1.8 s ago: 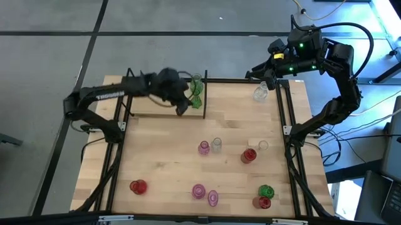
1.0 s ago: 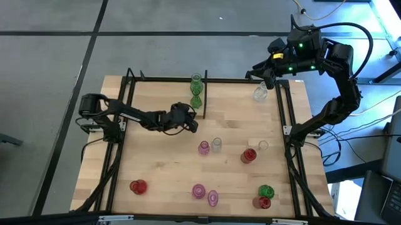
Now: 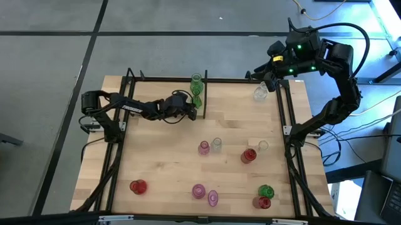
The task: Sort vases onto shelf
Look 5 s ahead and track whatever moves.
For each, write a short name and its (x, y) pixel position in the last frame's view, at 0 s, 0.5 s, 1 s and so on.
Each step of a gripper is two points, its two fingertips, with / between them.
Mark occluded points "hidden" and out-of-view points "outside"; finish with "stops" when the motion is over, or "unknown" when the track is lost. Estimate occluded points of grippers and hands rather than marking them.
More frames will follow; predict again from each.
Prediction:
robot's left gripper: (196, 105)/(196, 105) (198, 107)/(198, 107) (197, 105)/(197, 105) (195, 101)/(195, 101) (197, 105)/(197, 105) (196, 102)/(196, 102) (195, 101)/(195, 101) (194, 99)/(194, 99) (194, 100)/(194, 100) (187, 102)/(187, 102) (166, 133)/(166, 133)
robot's right gripper: (252, 76)/(254, 71) (252, 75)/(255, 71) (252, 74)/(254, 69) (252, 73)/(255, 69) (252, 73)/(255, 69) (252, 73)/(255, 69) (252, 73)/(255, 69) (252, 73)/(255, 69) (252, 74)/(254, 70) (252, 75)/(255, 70) (244, 83)/(245, 78)

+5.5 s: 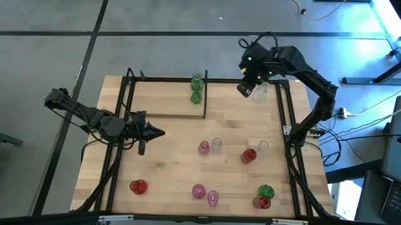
robot's right gripper: (241, 88)/(245, 84) (226, 136)/(227, 131) (217, 136)/(220, 132) (217, 141)/(220, 137) (217, 141)/(220, 137) (215, 144)/(218, 140) (215, 146)/(219, 140) (212, 139)/(217, 133) (215, 142)/(218, 138) (217, 139)/(217, 139) (207, 124)/(207, 124)

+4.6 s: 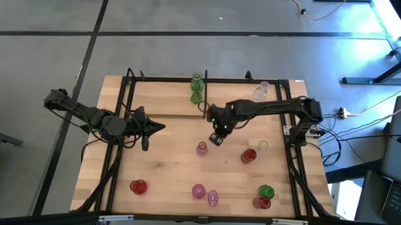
clear glass vase: hidden hidden (197, 126) (196, 126) (193, 123) (187, 117) (181, 110) (177, 106) (177, 102) (176, 99) (176, 93)
robot's left gripper: (165, 126)/(165, 126) (172, 128)/(172, 128) (189, 119)/(190, 127) (196, 123)/(197, 131) (196, 118)/(197, 125) (195, 119)/(196, 125) (185, 111)/(187, 116) (176, 93)/(179, 96) (174, 96)/(177, 98) (178, 93)/(182, 93) (178, 86)/(181, 87)
robot's right gripper: (218, 136)/(218, 136) (206, 122)/(206, 122) (199, 123)/(199, 123) (198, 124)/(198, 124) (193, 123)/(193, 123) (195, 123)/(195, 123) (200, 115)/(203, 111) (215, 96)/(218, 91) (234, 87)/(238, 82) (236, 90)/(239, 85) (241, 92)/(244, 87)

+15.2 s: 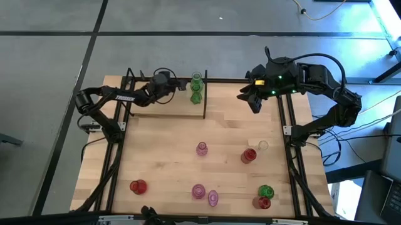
robot's left gripper: (180, 79)/(189, 79) (175, 73)/(183, 73) (179, 87)/(180, 87) (177, 100)/(177, 100) (181, 100)/(181, 100) (179, 99)/(179, 99) (181, 98)/(181, 98) (180, 94)/(180, 94) (181, 93)/(181, 93) (183, 95)/(183, 95) (186, 93)/(186, 93)
robot's right gripper: (237, 97)/(240, 91) (237, 96)/(240, 90) (232, 88)/(234, 82) (232, 88)/(234, 82) (231, 89)/(234, 83) (231, 89)/(234, 83) (231, 89)/(234, 84) (231, 89)/(234, 83) (231, 89)/(234, 83) (231, 88)/(234, 83) (232, 92)/(235, 87)

